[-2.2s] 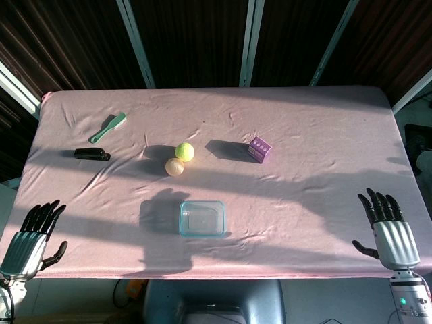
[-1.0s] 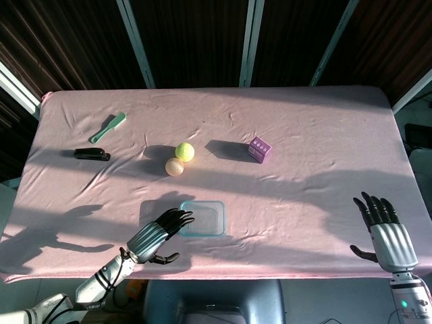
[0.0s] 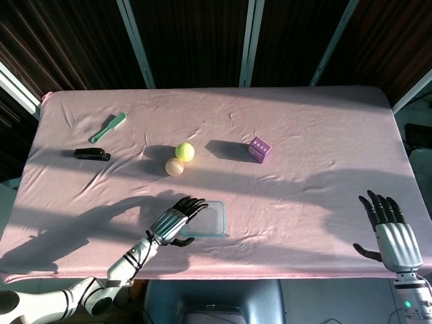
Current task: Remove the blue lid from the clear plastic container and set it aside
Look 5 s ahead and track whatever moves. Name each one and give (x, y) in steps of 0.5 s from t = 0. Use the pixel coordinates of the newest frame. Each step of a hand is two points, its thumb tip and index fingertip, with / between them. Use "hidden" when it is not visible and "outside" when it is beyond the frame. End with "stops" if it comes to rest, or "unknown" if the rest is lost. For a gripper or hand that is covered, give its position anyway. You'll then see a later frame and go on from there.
blue plastic lid: (203, 218) (204, 219) (212, 228) (219, 233) (219, 231) (218, 229) (217, 228) (216, 228) stops
clear plastic container: (203, 218) (205, 219) (212, 227) (219, 232) (219, 231) (218, 229) (217, 228) (216, 228) stops
left robot hand: (194, 238)/(208, 205) (196, 238)/(210, 205) (203, 247)/(218, 214) (209, 253)/(225, 221) (211, 251)/(226, 219) (209, 249)/(223, 217) (207, 249)/(222, 217) (206, 248)/(221, 216) stops
right robot hand: (354, 244)/(359, 196) (352, 245)/(356, 198) (330, 244)/(325, 200) (292, 246)/(278, 215) (255, 256)/(241, 237) (245, 253)/(233, 240) (239, 252)/(230, 240) (236, 250)/(227, 240) (233, 249)/(225, 240) (230, 249)/(222, 240) (228, 248)/(221, 239)

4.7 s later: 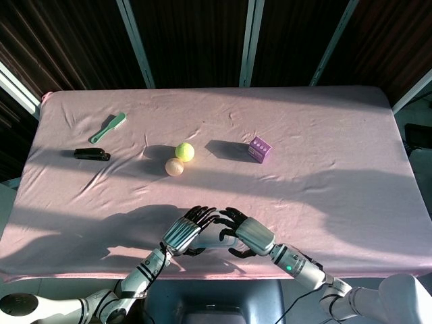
blue plastic lid: (214, 228) (213, 227) (212, 227) (212, 226) (212, 226) (211, 226) (210, 227) (212, 229) (213, 225) (216, 222) (227, 216)
left robot hand: (205, 248)/(219, 216) (205, 248)/(218, 215) (205, 247)/(218, 215) (204, 247)/(218, 216) (203, 246)/(217, 216) (202, 247)/(216, 217) (201, 249)/(215, 219) (201, 252)/(217, 221) (202, 248)/(217, 216) (200, 247)/(215, 216) (196, 248)/(212, 218)
right robot hand: (229, 249)/(221, 240) (228, 248)/(221, 238) (229, 246)/(221, 237) (230, 245)/(223, 235) (231, 244)/(223, 233) (230, 241)/(223, 231) (227, 236)/(223, 229) (225, 233)/(225, 230) (227, 233)/(231, 231) (231, 230)/(234, 228) (243, 219)/(246, 217)

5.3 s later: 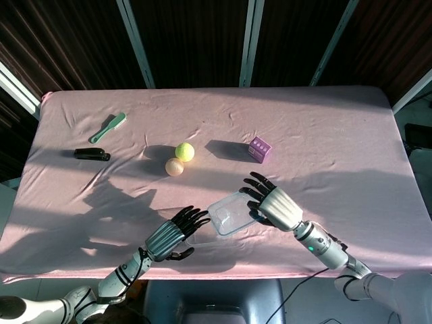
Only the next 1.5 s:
blue plastic lid: (234, 213) (259, 203) (261, 209) (261, 211)
left robot hand: (194, 248)/(210, 219) (174, 248)/(190, 217) (150, 245)/(162, 213) (103, 248)/(107, 212)
right robot hand: (250, 213)/(254, 210) (273, 207)/(275, 205) (282, 221)/(270, 200) (315, 235)/(301, 194)

